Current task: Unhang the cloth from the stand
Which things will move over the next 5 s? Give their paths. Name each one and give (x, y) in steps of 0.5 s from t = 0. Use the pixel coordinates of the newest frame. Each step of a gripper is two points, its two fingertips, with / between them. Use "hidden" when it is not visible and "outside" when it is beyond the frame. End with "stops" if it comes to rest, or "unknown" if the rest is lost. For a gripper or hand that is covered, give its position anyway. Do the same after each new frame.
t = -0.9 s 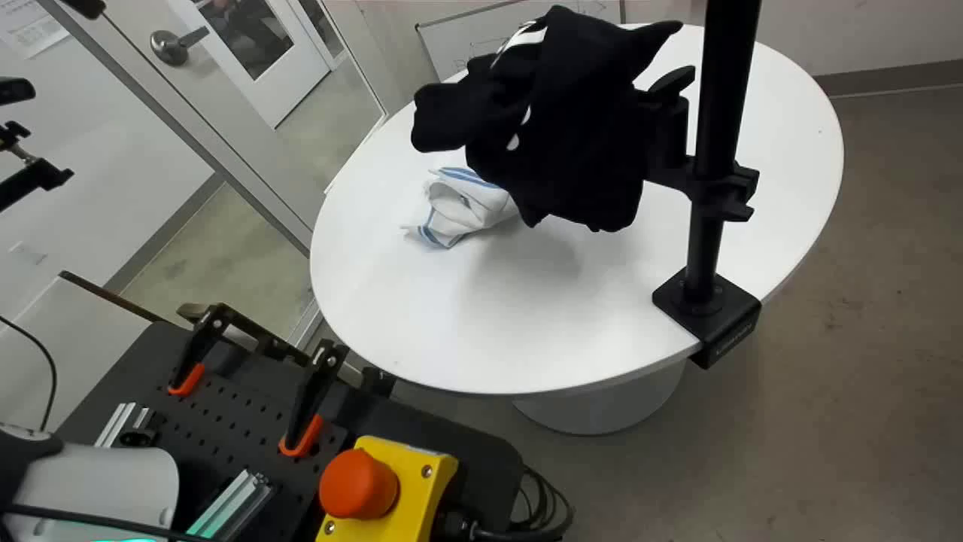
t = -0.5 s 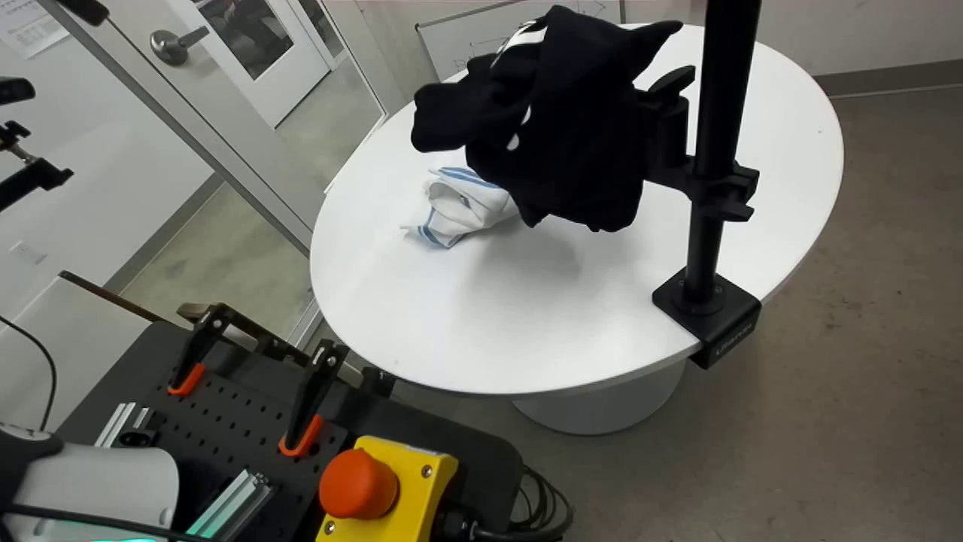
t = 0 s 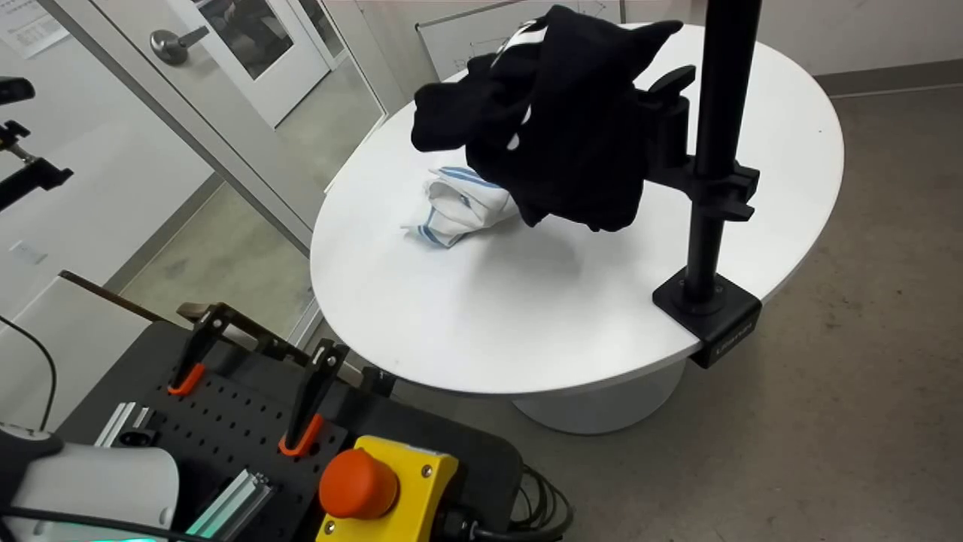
black cloth with white print: (551, 117) (551, 117) (551, 117) (551, 117) (551, 117) (551, 118) (551, 119) (550, 120) (548, 117) (544, 112) (517, 98)
gripper: outside outside outside outside (525, 7)/outside (536, 32)/(518, 2) (544, 53)/(527, 23) (545, 69)/(527, 40) (545, 72)/(536, 57) (541, 60)/(539, 57) outside

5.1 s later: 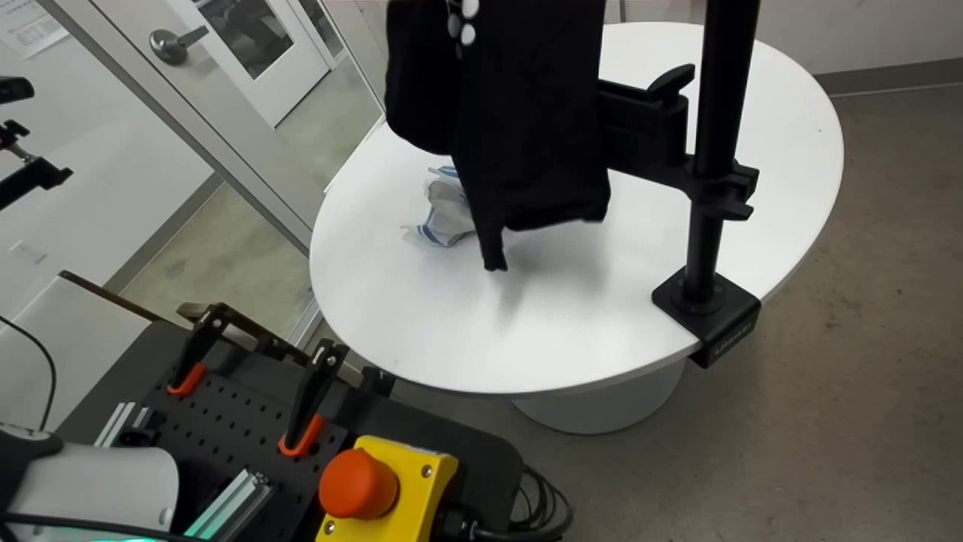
black cloth with white print: (509, 93) (404, 19) (289, 30) (269, 70) (259, 129) (272, 181) (287, 208) (309, 201) (332, 207) (349, 242) (349, 242)
gripper: outside outside outside outside (169, 27)/(166, 23) (191, 103)/(188, 101) (218, 143)/(215, 141) (248, 112)/(244, 110) (257, 117)/(245, 114) (264, 109)/(235, 99) (270, 84)/(240, 71)

